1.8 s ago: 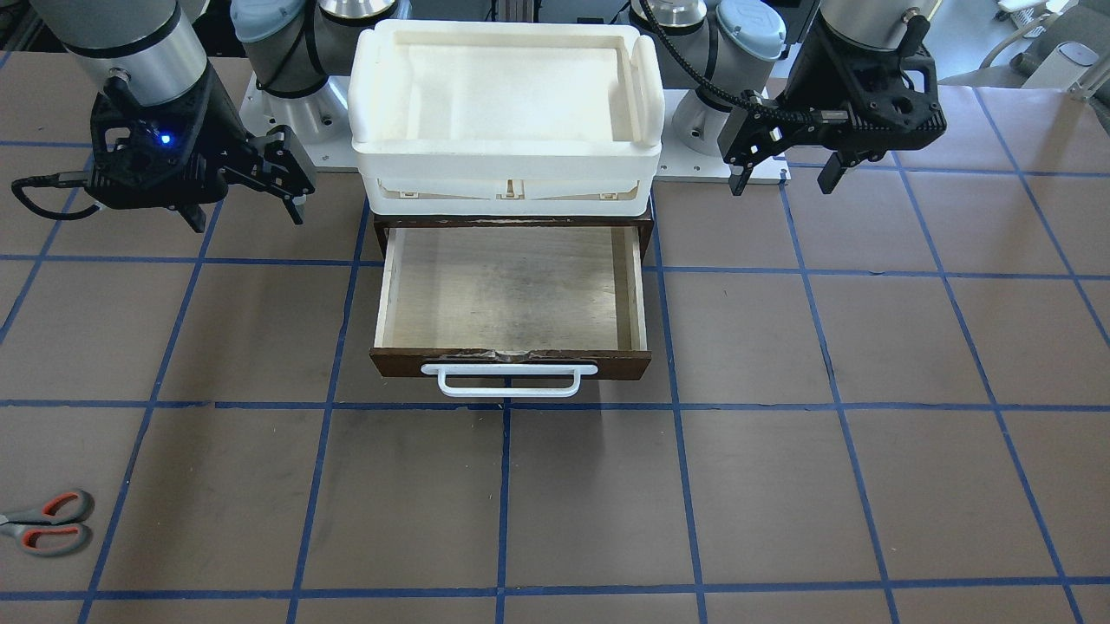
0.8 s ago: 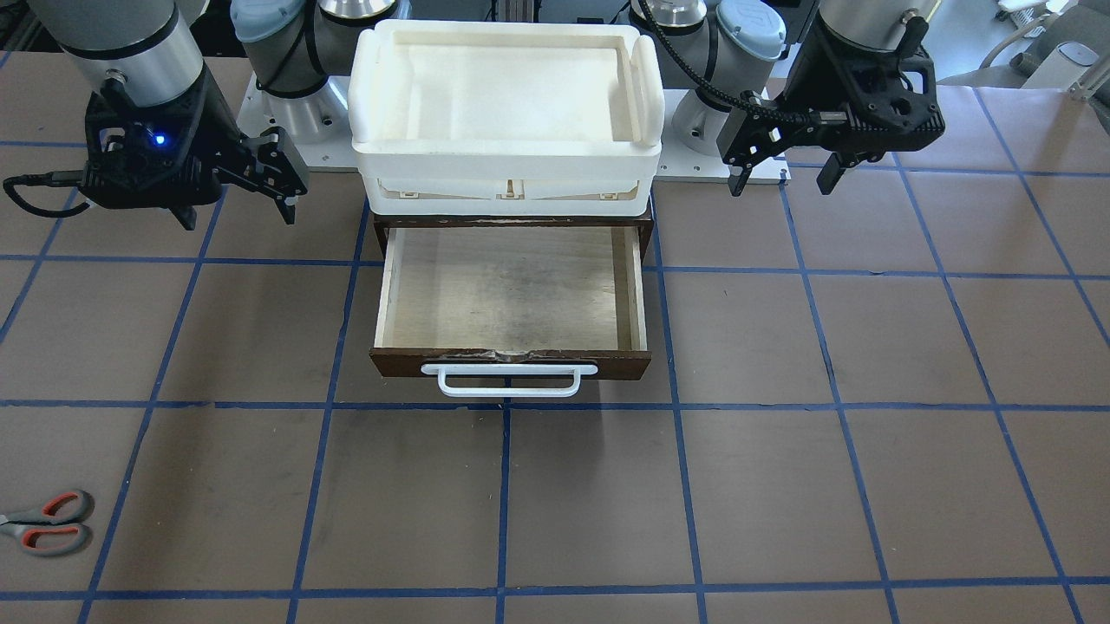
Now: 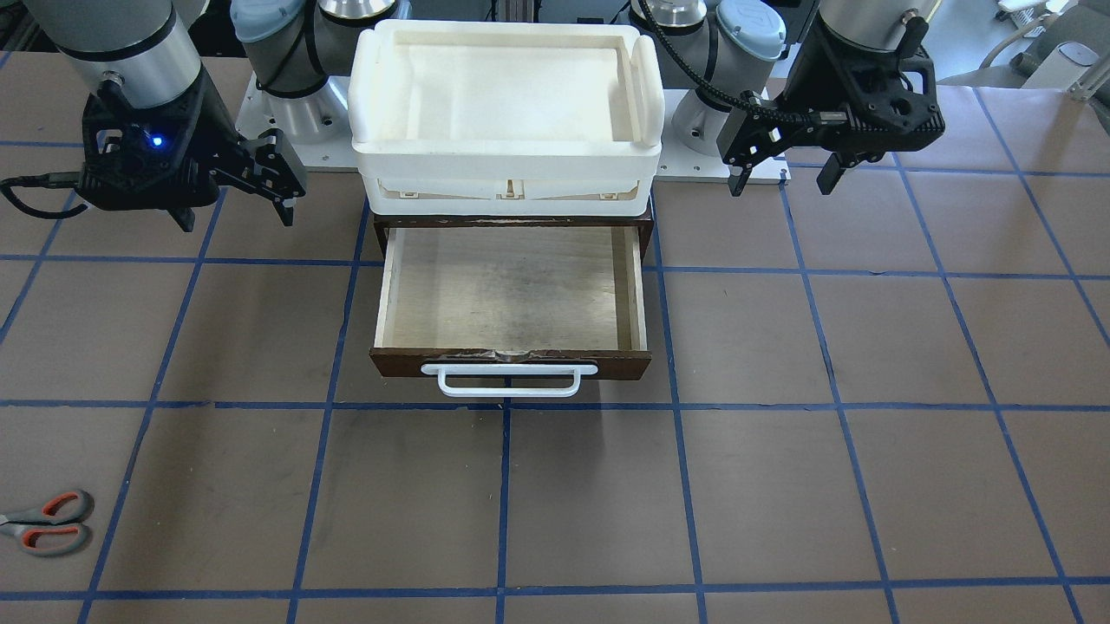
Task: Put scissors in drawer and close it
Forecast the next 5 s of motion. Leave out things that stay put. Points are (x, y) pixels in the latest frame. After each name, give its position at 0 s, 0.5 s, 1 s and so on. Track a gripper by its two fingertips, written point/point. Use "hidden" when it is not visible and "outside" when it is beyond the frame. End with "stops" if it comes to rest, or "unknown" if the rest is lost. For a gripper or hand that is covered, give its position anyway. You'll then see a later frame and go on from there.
left gripper: (187, 231)/(288, 225) (187, 233)/(289, 227) (187, 236)/(289, 229) (186, 238)/(287, 232) (149, 266)/(249, 248) (99, 303)/(197, 270) (48, 341)/(145, 292) outside outside outside outside

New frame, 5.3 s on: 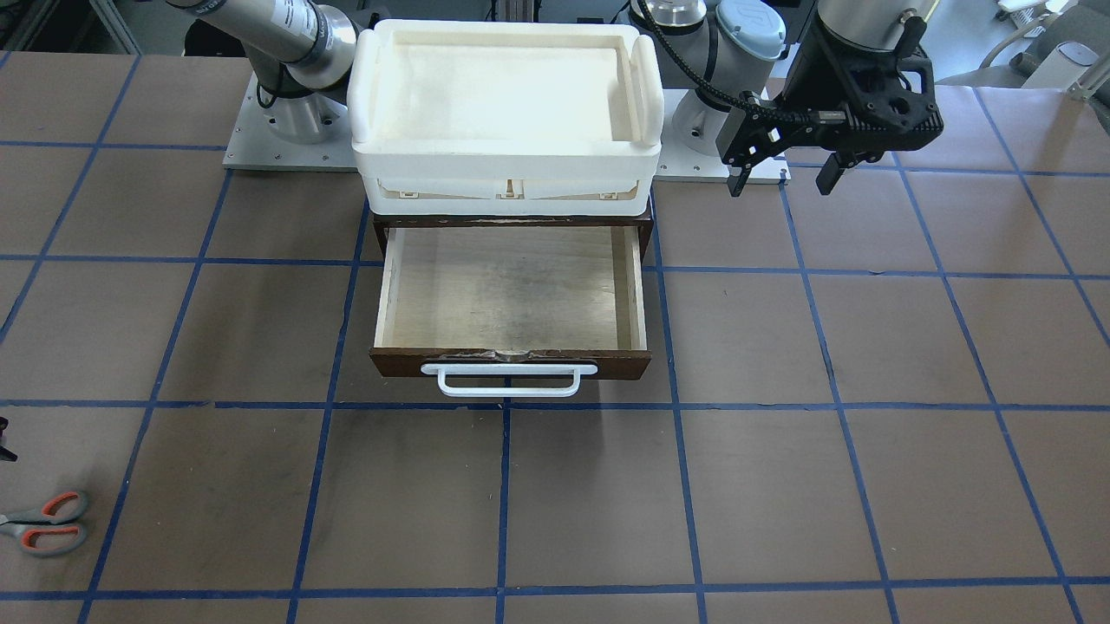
orange and grey scissors: (17, 522) (17, 522) (17, 522) (18, 519) (19, 516) (29, 506) (57, 482) (84, 457) (201, 409) (374, 345) (468, 316)
left gripper: outside outside outside outside outside (12, 518)/(25, 494) (35, 496)/(47, 474) (58, 475)/(69, 453) (175, 427)/(184, 407) (351, 363)/(358, 343) (451, 334)/(455, 314)

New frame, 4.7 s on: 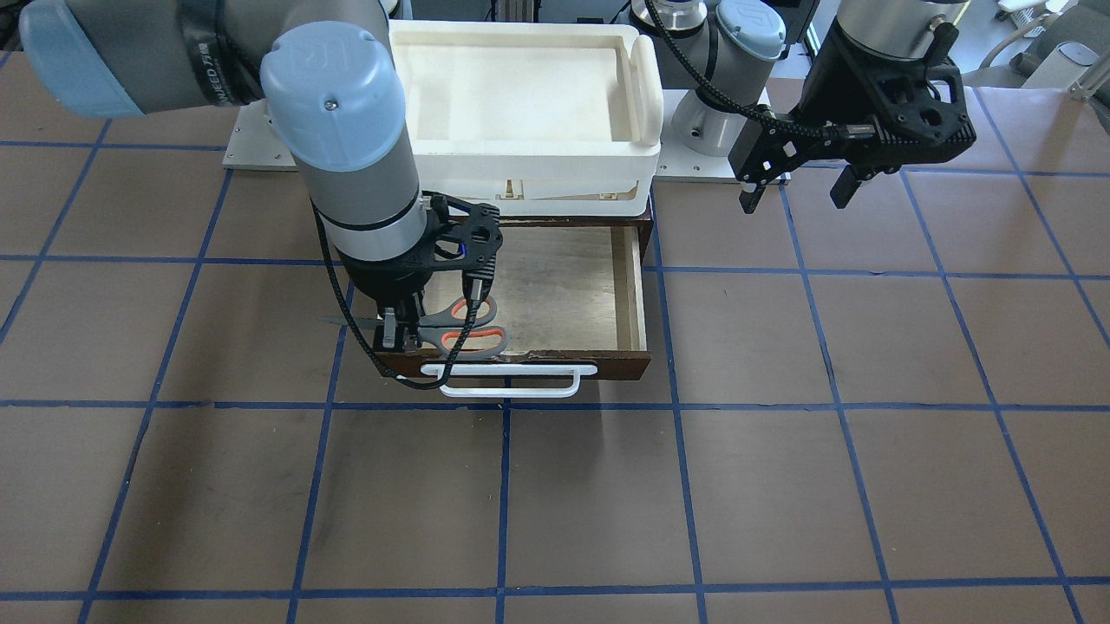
orange and grey scissors: (427, 326) (486, 312) (513, 305) (520, 301) (522, 304) (523, 311) stops
left gripper: (404, 343)/(411, 324) (471, 331)/(474, 310) (503, 324)/(505, 303) (514, 321)/(515, 299) (476, 325)/(499, 296) (419, 332)/(472, 293) (362, 338)/(445, 290) (304, 315)/(394, 280) (246, 292)/(343, 271) (187, 269)/(291, 262) (187, 264)/(291, 260)
right gripper: (747, 211)/(839, 206) (746, 210)/(838, 205) (745, 209)/(837, 204) (744, 208)/(835, 203) (744, 210)/(835, 205) (745, 213)/(835, 207) (746, 217)/(836, 210) (687, 281)/(774, 278) (627, 348)/(711, 348) (567, 414)/(647, 417) (553, 415)/(627, 418)

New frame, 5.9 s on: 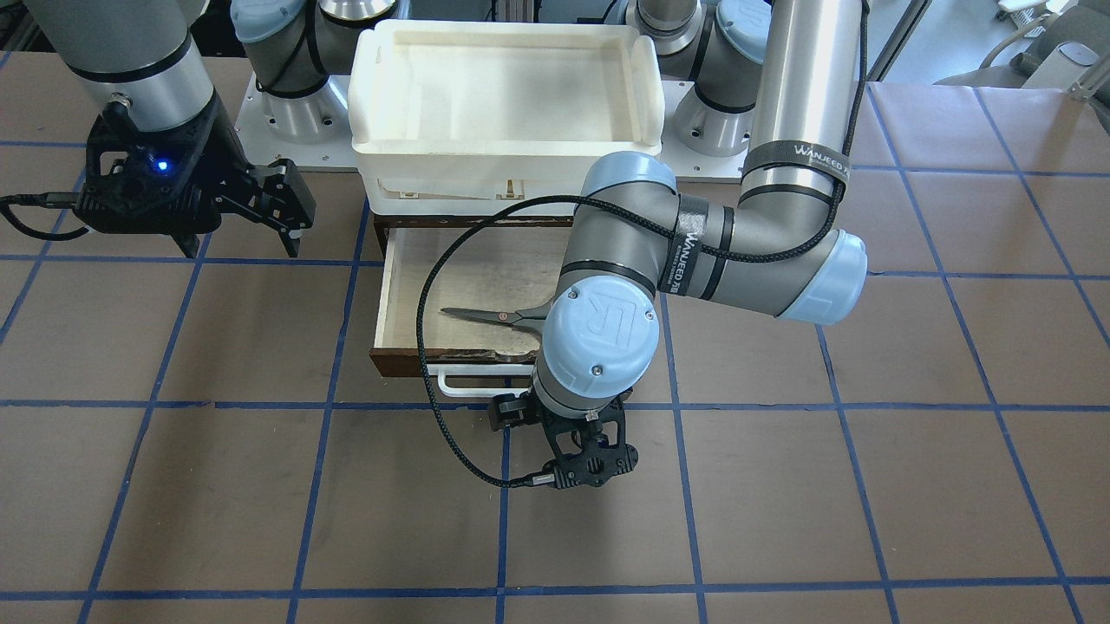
orange and grey scissors: (524, 317) (524, 317) (524, 313) (525, 303) (527, 289) (527, 277) (527, 265) (527, 253) hidden hidden hidden
wooden drawer with white handle: (510, 303) (510, 303) (512, 299) (513, 290) (515, 275) (515, 264) (515, 252) (515, 241) (515, 230) (514, 220) (513, 211)
right gripper: (529, 413)/(595, 416) (527, 408)/(593, 411) (527, 396)/(593, 399) (527, 383)/(593, 387) (530, 367)/(596, 371) (533, 353)/(598, 357) (535, 340)/(600, 343) (537, 326)/(602, 329) (540, 313)/(605, 316) (544, 300)/(608, 304) (548, 290)/(613, 294)

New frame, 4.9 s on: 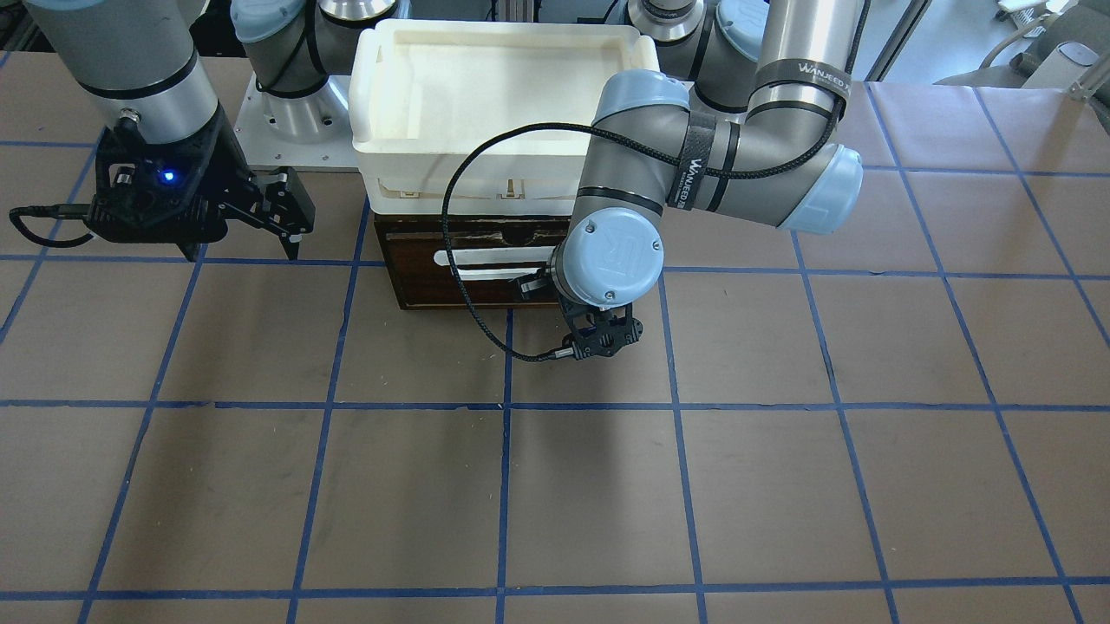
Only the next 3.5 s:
right gripper: (546, 289)/(610, 293) (555, 295)/(624, 298) (563, 300)/(638, 303) (586, 296)/(668, 298) (650, 269)/(741, 263) (694, 247)/(791, 237) (701, 233)/(795, 227) (707, 220)/(799, 216)

